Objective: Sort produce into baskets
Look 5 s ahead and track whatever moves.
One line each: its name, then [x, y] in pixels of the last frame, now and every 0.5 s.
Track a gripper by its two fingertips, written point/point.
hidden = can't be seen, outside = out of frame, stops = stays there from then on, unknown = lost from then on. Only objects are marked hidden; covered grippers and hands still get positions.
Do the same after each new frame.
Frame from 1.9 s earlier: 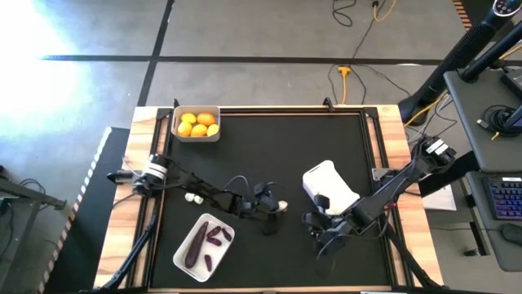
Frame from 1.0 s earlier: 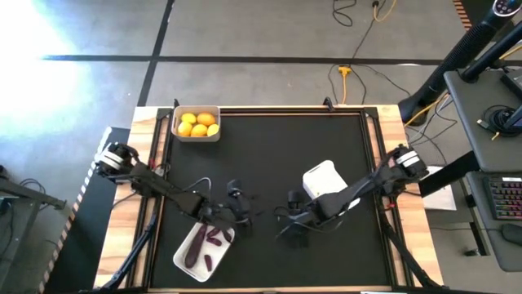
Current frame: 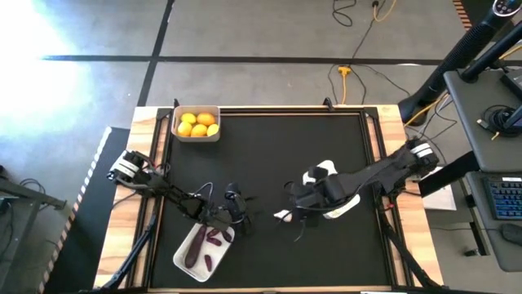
white basket with eggplants: [204, 247] [204, 247] [204, 247] [204, 247] [204, 247] [204, 247] [204, 247] [203, 249] [198, 254] stops
small white mushroom: [283, 216] [283, 216] hidden hidden hidden hidden hidden [334, 200] stops
left gripper: [257, 197]/[260, 212] [258, 197]/[261, 212] [258, 197]/[262, 212] [258, 197]/[262, 212] [257, 198]/[260, 213] [249, 197]/[250, 213] [213, 192]/[207, 207] [200, 191]/[195, 206] stops
right gripper: [285, 202]/[289, 220] [276, 209]/[281, 225] [278, 210]/[282, 222] [284, 208]/[287, 216] [307, 193]/[309, 200] [321, 193]/[324, 201] [310, 190]/[314, 204] [267, 198]/[274, 215] [237, 216]/[245, 231] [225, 225]/[233, 239] [225, 223]/[233, 237]

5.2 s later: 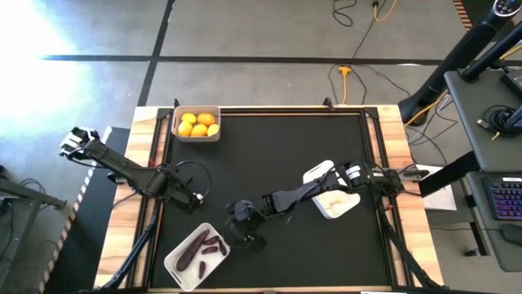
small white mushroom: [194, 198] hidden hidden hidden hidden [251, 209] [254, 210] hidden [259, 210] [258, 210] hidden
left gripper: [198, 194]/[194, 203] [206, 200]/[202, 207] [214, 202]/[212, 208] [219, 202]/[216, 208] [231, 203]/[228, 210] [248, 205]/[246, 212] [254, 206]/[252, 213] [256, 207]/[254, 213] stops
right gripper: [224, 220]/[232, 235] [224, 219]/[232, 234] [226, 216]/[234, 231] [230, 212]/[236, 228] [236, 206]/[241, 222] [260, 205]/[264, 223] [259, 203]/[263, 221] [255, 202]/[258, 219] [258, 205]/[260, 216] [258, 207]/[259, 214] [268, 204]/[270, 210]

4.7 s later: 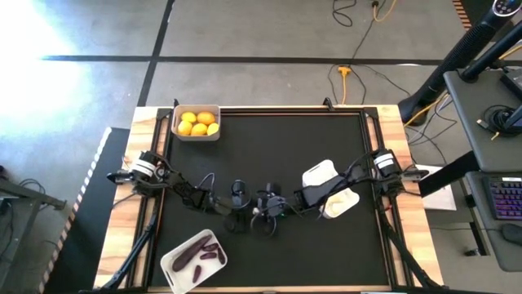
left gripper: [258, 203]/[255, 216] [258, 203]/[256, 217] [259, 202]/[257, 218] [254, 199]/[254, 214] [219, 188]/[218, 204] [209, 186]/[206, 203] [216, 192]/[212, 208] [230, 199]/[226, 215] [253, 210]/[249, 226] [274, 220]/[268, 235] [254, 220]/[246, 234]
right gripper: [257, 207]/[259, 214] [277, 201]/[279, 207] [304, 193]/[306, 199] [320, 187]/[323, 196] [312, 187]/[318, 200] [304, 191]/[310, 206] [297, 198]/[303, 213] [288, 204]/[294, 219] [276, 210]/[282, 226] [267, 216]/[273, 231] [286, 205]/[292, 220]

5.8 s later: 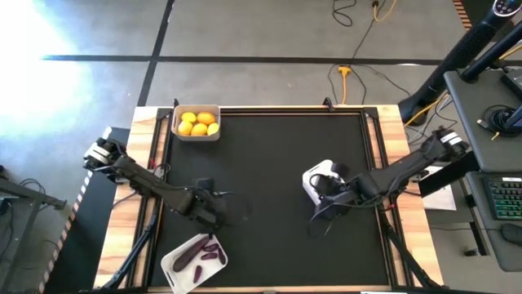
white basket with eggplants: [194, 263] [194, 264] [194, 265] [196, 273] [197, 275] [197, 274] [197, 274] [185, 241] [180, 242] [179, 242] [182, 246]
left gripper: [224, 219]/[210, 232] [213, 225]/[202, 235] [218, 229]/[206, 238] [214, 241]/[200, 248] [208, 246]/[192, 253] [200, 254]/[187, 261] [192, 263]/[184, 270] [169, 248]/[169, 256] [160, 247]/[162, 255] [187, 244]/[175, 254] [196, 244]/[184, 252]
right gripper: [316, 188]/[321, 203] [318, 187]/[324, 203] [314, 186]/[320, 203] [314, 186]/[320, 203] [312, 186]/[318, 203] [308, 185]/[310, 202] [303, 185]/[301, 202] [302, 181]/[299, 198] [303, 181]/[301, 198] [297, 184]/[294, 199] [302, 183]/[299, 198]

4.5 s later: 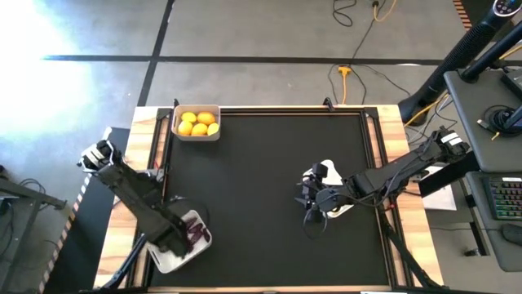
white basket with eggplants: [179, 242] [182, 246] [184, 251] stops
white basket with pale produce: [331, 189] [331, 189] [331, 189] [335, 187] [343, 183] [351, 180] stops
left gripper: [187, 244]/[175, 254] [196, 244]/[184, 252] [205, 244]/[194, 251] [212, 231]/[203, 236] [216, 199]/[210, 203] [219, 167]/[217, 169] [218, 166]/[217, 168] [213, 169]/[212, 172] [211, 166]/[210, 168] [209, 162]/[209, 163] [208, 157]/[208, 159]
right gripper: [297, 184]/[294, 199] [302, 183]/[299, 198] [306, 182]/[304, 196] [308, 179]/[307, 191] [306, 173]/[306, 182] [304, 166]/[304, 173] [309, 170]/[309, 173] [328, 173]/[328, 175] stops

